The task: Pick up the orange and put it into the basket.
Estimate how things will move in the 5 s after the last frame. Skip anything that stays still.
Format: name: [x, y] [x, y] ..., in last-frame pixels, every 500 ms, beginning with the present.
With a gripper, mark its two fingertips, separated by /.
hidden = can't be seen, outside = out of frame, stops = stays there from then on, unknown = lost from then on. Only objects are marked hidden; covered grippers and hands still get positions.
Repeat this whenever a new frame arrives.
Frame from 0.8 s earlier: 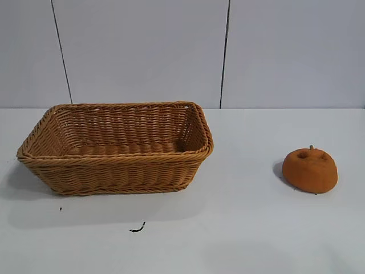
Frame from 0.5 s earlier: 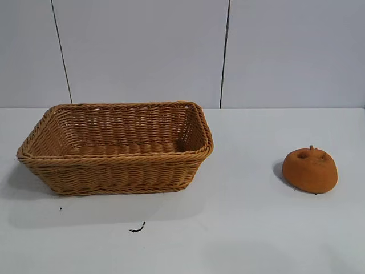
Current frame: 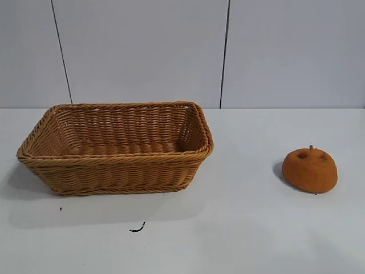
orange: [310, 170] [310, 170] [310, 169] [310, 167] [313, 160] [311, 110] [263, 72] [165, 85] [124, 126] [126, 140] [127, 148]
black gripper: outside outside [324, 94]/[358, 96] [315, 147]/[341, 144] [314, 172]/[333, 164] [311, 123]/[331, 112] [263, 86]/[283, 75] [166, 101]/[182, 91] [133, 126]/[154, 119] [156, 98]/[194, 96] [210, 87]/[258, 88]

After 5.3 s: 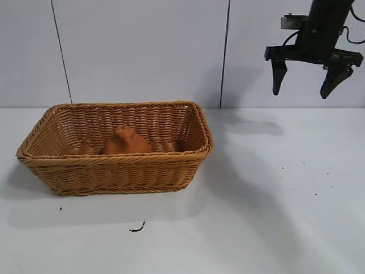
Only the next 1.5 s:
black gripper: [275, 95]/[324, 98] [294, 84]/[338, 89] [336, 81]/[364, 86] outside

